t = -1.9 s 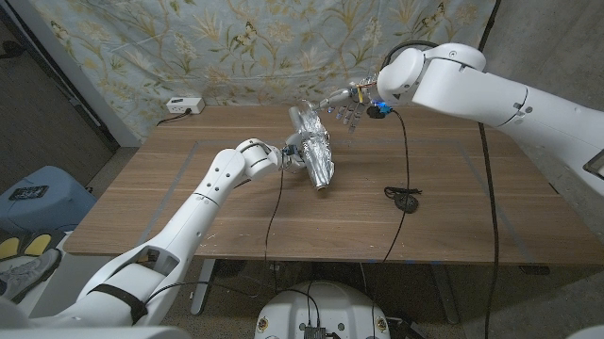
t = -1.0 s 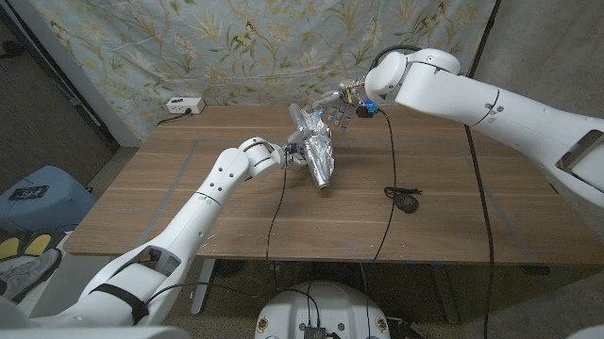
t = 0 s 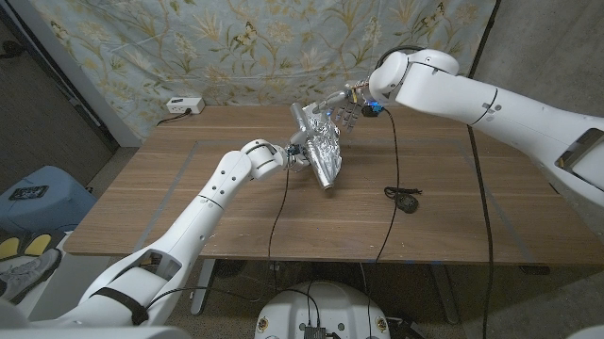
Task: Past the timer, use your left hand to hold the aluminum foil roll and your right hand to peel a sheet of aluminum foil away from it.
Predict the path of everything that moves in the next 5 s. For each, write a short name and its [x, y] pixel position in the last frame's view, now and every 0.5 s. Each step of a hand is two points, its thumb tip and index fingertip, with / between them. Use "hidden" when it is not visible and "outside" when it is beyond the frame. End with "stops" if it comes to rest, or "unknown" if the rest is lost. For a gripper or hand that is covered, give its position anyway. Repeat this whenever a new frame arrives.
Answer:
aluminum foil roll: [317, 145] [320, 145] [321, 146] [322, 146] [323, 146] [324, 146] [325, 147] [326, 147] [327, 148] stops
right robot hand: [313, 111]/[328, 116] [319, 110]/[335, 115] [322, 112]/[338, 118] [322, 116]/[338, 122] [322, 118]/[338, 124] [327, 119]/[339, 126] [332, 120]/[342, 127] [337, 122]/[344, 129] [341, 125]/[347, 131] [345, 127]/[350, 132] [349, 128]/[353, 133]

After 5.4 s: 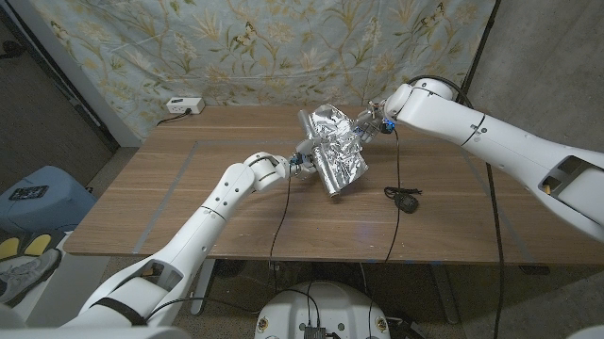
aluminum foil roll: [332, 150] [335, 150] [337, 151] [340, 150] [342, 148] stops
right robot hand: [352, 129]/[355, 134] [355, 129]/[357, 134] [358, 129]/[360, 135] [361, 129]/[363, 135] [364, 128]/[365, 134] [368, 126]/[369, 131] [373, 122]/[375, 128] [374, 117]/[376, 126] [372, 113]/[381, 125] [367, 109]/[379, 124] [359, 105]/[370, 125]

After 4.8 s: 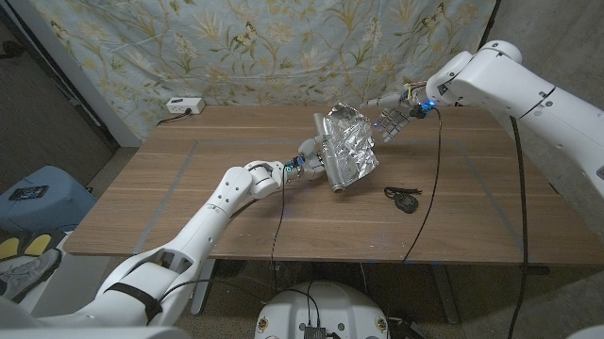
aluminum foil roll: [344, 147] [346, 148] [348, 149] [350, 148] [351, 148] [353, 149] [356, 150] [357, 150] [359, 150] stops
right robot hand: [361, 105]/[374, 124] [357, 105]/[365, 126] [353, 109]/[361, 129] [351, 112]/[359, 131] [355, 119]/[360, 132] [360, 123]/[362, 132] [364, 123]/[366, 131] [367, 122]/[368, 130] [370, 122]/[370, 130] [374, 121]/[374, 129] [378, 120]/[377, 129]

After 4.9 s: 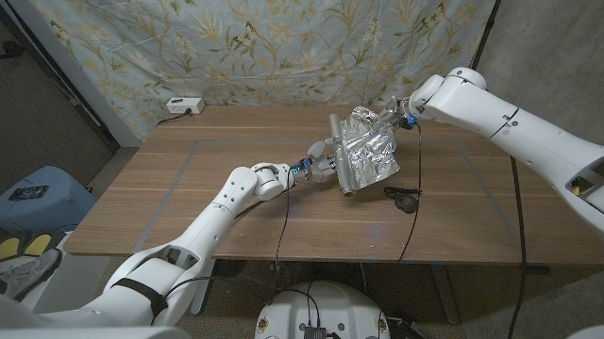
aluminum foil roll: [361, 151] [365, 149] [369, 148] [366, 149] [366, 148] [367, 147] [369, 145] [371, 144] [373, 142] [376, 140] [379, 138]
right robot hand: [377, 121]/[377, 129] [382, 120]/[381, 128] [387, 119]/[386, 127] [389, 116]/[389, 124] [391, 114]/[391, 123] [391, 113]/[391, 123] [395, 111]/[395, 121] [400, 110]/[400, 119] [406, 108]/[405, 118] [412, 106]/[411, 116] [417, 105]/[416, 114]

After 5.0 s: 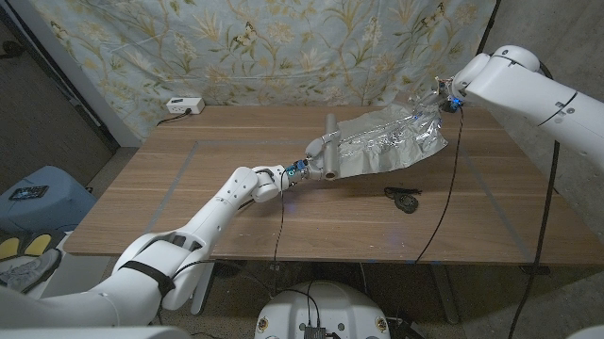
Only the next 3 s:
aluminum foil roll: [379, 138] [372, 136] [366, 133] stops
left robot hand: [338, 135]/[343, 147] [330, 133]/[336, 144] [321, 132]/[328, 142] [316, 130]/[324, 140] stops
right robot hand: [417, 105]/[416, 114] [411, 101]/[410, 111] [404, 98]/[403, 107] [399, 94]/[398, 104] [397, 89]/[396, 99] [398, 87]/[399, 96] [399, 86]/[402, 96]

